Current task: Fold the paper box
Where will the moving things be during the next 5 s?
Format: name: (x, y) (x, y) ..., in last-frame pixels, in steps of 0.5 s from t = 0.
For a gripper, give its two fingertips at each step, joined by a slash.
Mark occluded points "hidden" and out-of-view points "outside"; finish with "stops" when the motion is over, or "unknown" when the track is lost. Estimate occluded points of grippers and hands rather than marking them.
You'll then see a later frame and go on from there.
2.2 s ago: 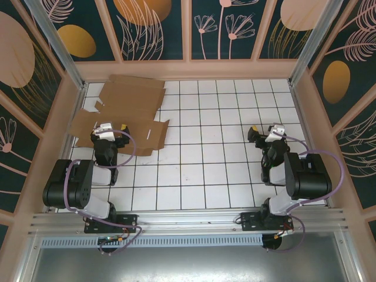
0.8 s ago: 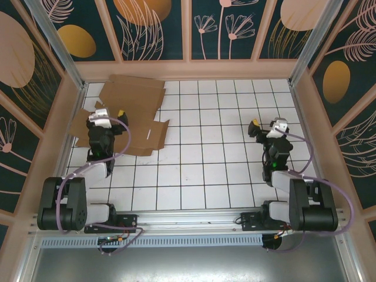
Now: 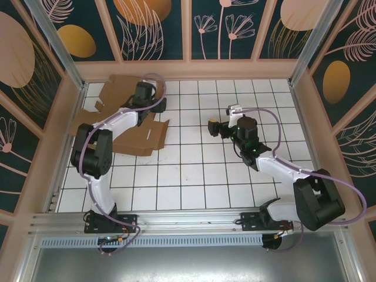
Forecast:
brown cardboard box blank: (125, 116) (125, 116) (127, 117) (145, 118) (171, 120) (176, 124) (173, 130) (173, 135) (173, 141) (179, 146) (184, 148)
robot's left gripper: (143, 99)/(161, 101) (150, 109)/(159, 110) (154, 113)/(154, 113) (172, 117)/(172, 117) (204, 121)/(204, 121) (201, 115)/(201, 115) (182, 103)/(202, 99) (161, 106)/(172, 103) (153, 123)/(162, 118) (164, 148)/(174, 143) (175, 124)/(190, 121)
robot's right gripper: (212, 120)/(231, 115) (211, 121)/(230, 117) (210, 121)/(229, 117) (213, 120)/(232, 117) (232, 117)/(251, 119) (235, 116)/(253, 119) (233, 118)/(251, 121) (185, 146)/(200, 142) (188, 138)/(203, 138) (197, 114)/(212, 119) (214, 118)/(229, 124)

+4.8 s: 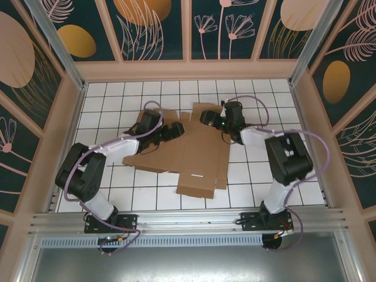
brown cardboard box blank: (184, 148) (184, 148) (183, 148) (185, 147) (184, 147) (185, 147) (185, 145) (188, 133) (188, 133) (185, 146) (186, 145)
robot's left gripper: (167, 137)/(182, 130) (176, 141)/(183, 140) (174, 144)/(180, 141) (175, 144)/(178, 142) (171, 141)/(180, 137) (163, 144)/(168, 142) (162, 143)/(172, 139) (153, 140)/(169, 134) (152, 135)/(168, 129) (163, 103)/(179, 102) (169, 114)/(183, 114)
robot's right gripper: (203, 116)/(218, 121) (220, 135)/(233, 143) (221, 137)/(229, 145) (224, 138)/(233, 147) (221, 139)/(230, 147) (221, 139)/(229, 147) (227, 139)/(227, 139) (227, 129)/(227, 129) (225, 129)/(225, 129) (222, 128)/(222, 128) (221, 126)/(221, 126)

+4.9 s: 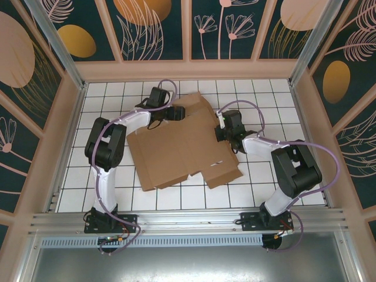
robot's left gripper: (168, 113)/(182, 113) (173, 120)/(186, 119) (171, 110)/(187, 110) (172, 108)/(188, 109) (179, 114)/(192, 115) (182, 125)/(192, 125) (183, 114)/(197, 114) (197, 86)/(210, 86) (201, 99)/(211, 99) (204, 111)/(212, 111) (207, 108)/(211, 106)

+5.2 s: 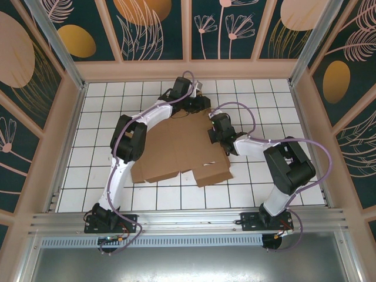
brown cardboard box blank: (182, 142) (183, 146) (183, 146) (185, 145) (187, 144) (188, 143) (188, 144) (187, 145) (187, 145) (189, 144) (193, 141)
robot's left gripper: (208, 107)/(211, 106) (206, 110)/(215, 107) (172, 102)/(187, 99) (160, 119)/(176, 115) (159, 119)/(175, 115) (151, 111)/(168, 107) (147, 109)/(163, 104) stops
robot's right gripper: (217, 128)/(217, 128) (216, 129)/(216, 129) (218, 129)/(219, 128) (217, 133)/(225, 131) (222, 134)/(222, 134) (227, 127)/(227, 127) (224, 122)/(224, 122) (224, 132)/(228, 130) (224, 134)/(228, 133) (225, 132)/(225, 132) (231, 120)/(231, 120)

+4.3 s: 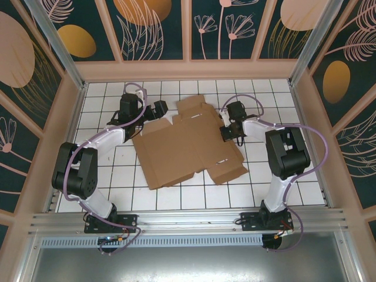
brown cardboard box blank: (187, 145) (191, 142) (196, 140) (199, 137) (202, 134) (205, 131) (206, 128) (204, 130) (203, 132) (203, 135) (203, 136)
robot's left gripper: (149, 109)/(165, 105) (149, 109)/(164, 105) (147, 109)/(163, 104) (139, 106)/(152, 99) (141, 103)/(154, 95) (143, 103)/(155, 95) (144, 103)/(155, 95) (146, 91)/(158, 84) (159, 85)/(167, 82) (169, 101)/(176, 99) (171, 102)/(179, 100)
robot's right gripper: (226, 134)/(226, 134) (228, 124)/(228, 124) (228, 115)/(228, 115) (224, 112)/(224, 112) (223, 110)/(223, 110) (222, 108)/(222, 108) (222, 103)/(222, 102) (221, 106)/(221, 106) stops

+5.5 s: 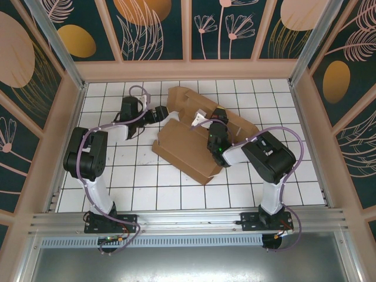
robot's left gripper: (156, 114)/(167, 111) (158, 130)/(164, 128) (166, 130)/(166, 130) (164, 129)/(170, 125) (168, 128)/(170, 127) (170, 127)/(170, 127) (158, 119)/(166, 115) (152, 80)/(161, 77) (165, 86)/(172, 86) (171, 101)/(177, 101) (171, 105)/(177, 106)

